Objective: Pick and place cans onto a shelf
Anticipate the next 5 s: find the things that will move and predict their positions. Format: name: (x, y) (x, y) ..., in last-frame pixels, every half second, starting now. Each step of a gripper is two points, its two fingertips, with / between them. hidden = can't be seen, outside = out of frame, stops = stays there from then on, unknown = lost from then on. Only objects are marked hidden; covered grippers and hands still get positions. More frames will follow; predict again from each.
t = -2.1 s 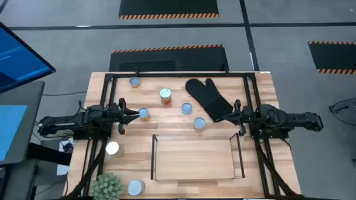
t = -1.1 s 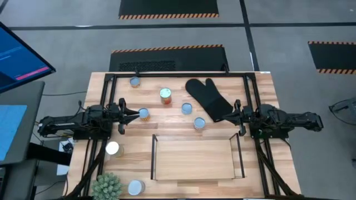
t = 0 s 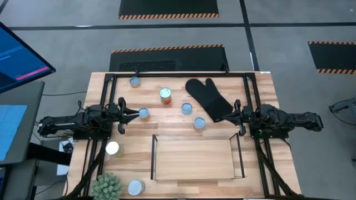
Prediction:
robot's left gripper: (139, 112)/(139, 115) (140, 113)/(140, 116) (139, 110)/(140, 113) (131, 95)/(132, 98) (121, 84)/(122, 85) (128, 77)/(130, 78) (160, 73)/(161, 75) (164, 83)/(164, 85) (165, 89)/(165, 91) (166, 91)/(167, 97) (165, 93)/(166, 99)
robot's right gripper: (223, 118)/(223, 117) (223, 118)/(223, 117) (223, 115)/(223, 114) (232, 98)/(232, 97) (239, 83)/(239, 82) (237, 78)/(237, 78) (232, 79)/(233, 79) stops

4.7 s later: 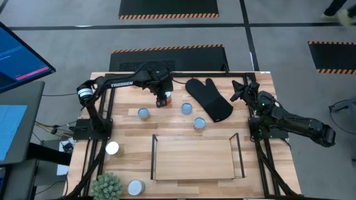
red-labeled can: (166, 96) (166, 96) (166, 97) (170, 106) (173, 115) (173, 122) (173, 125) hidden hidden hidden hidden
robot's left gripper: (164, 92)/(165, 98) (164, 93)/(165, 99) (165, 99)/(165, 99) (167, 99)/(167, 99) (170, 115)/(170, 115) (170, 120)/(170, 120) (168, 129)/(168, 129) (170, 141)/(170, 141) (172, 147)/(172, 147) (169, 151)/(169, 151) (168, 151)/(168, 151)
robot's right gripper: (232, 81)/(232, 80) (232, 81)/(232, 81) (231, 82)/(232, 82) (230, 85)/(231, 85) (230, 85)/(231, 85) (229, 89)/(230, 88) (226, 94)/(226, 94) (224, 100)/(224, 100) (222, 105)/(222, 105) stops

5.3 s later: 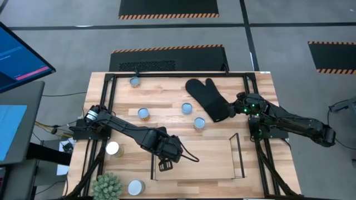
yellow-green labeled can: (115, 149) (115, 149) (115, 149) hidden hidden hidden hidden hidden hidden (139, 118) (162, 106)
robot's left gripper: (168, 150)/(168, 152) (168, 147)/(169, 151) (162, 139)/(163, 143) (145, 142)/(147, 145) (120, 146)/(123, 148) (115, 148)/(118, 150) (117, 149)/(119, 151) (117, 150)/(118, 151) (124, 144)/(124, 144) (134, 123)/(134, 123) (159, 106)/(159, 106)

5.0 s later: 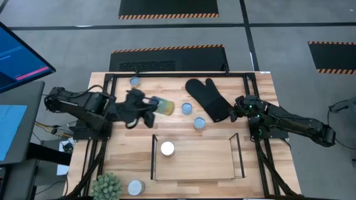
yellow-green labeled can: (162, 106) (186, 131) (190, 142) (189, 147) (187, 149) stops
robot's left gripper: (159, 106)/(159, 106) (186, 127)/(186, 127) (191, 141)/(191, 141) (190, 147)/(190, 147) (189, 152)/(189, 152) (189, 153)/(189, 153) (194, 150)/(195, 152) (182, 162)/(182, 164) (146, 177)/(147, 179) (135, 179)/(137, 182) (131, 177)/(134, 182)
robot's right gripper: (224, 111)/(224, 110) (224, 111)/(224, 110) (224, 111)/(224, 110) (224, 110)/(224, 110) (224, 110)/(224, 110) (224, 110)/(224, 110) (224, 110)/(224, 110) (220, 100)/(221, 99) stops

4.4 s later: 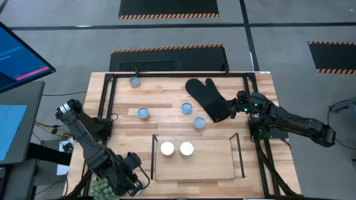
large teal-labeled can: (136, 187) (136, 187) (136, 187) hidden hidden hidden (140, 190) (161, 182) (177, 173) (177, 167) (171, 162)
robot's left gripper: (135, 179)/(137, 181) (132, 177)/(135, 182) (129, 180)/(132, 185) (130, 180)/(134, 185) (134, 183)/(134, 184) (132, 184)/(132, 184) (124, 188)/(124, 188) (151, 181)/(151, 181) (171, 165)/(171, 165) (171, 160)/(171, 160) (168, 155)/(168, 155)

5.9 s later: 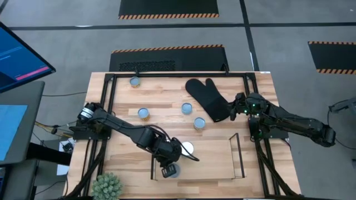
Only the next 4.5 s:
robot's left gripper: (171, 162)/(171, 162) (171, 164)/(171, 164) (174, 159)/(175, 161) (188, 161)/(188, 163) (191, 166)/(191, 166) (184, 164)/(184, 164) (181, 164)/(181, 164) (187, 168)/(187, 168) (191, 169)/(191, 169) (198, 187)/(198, 187)

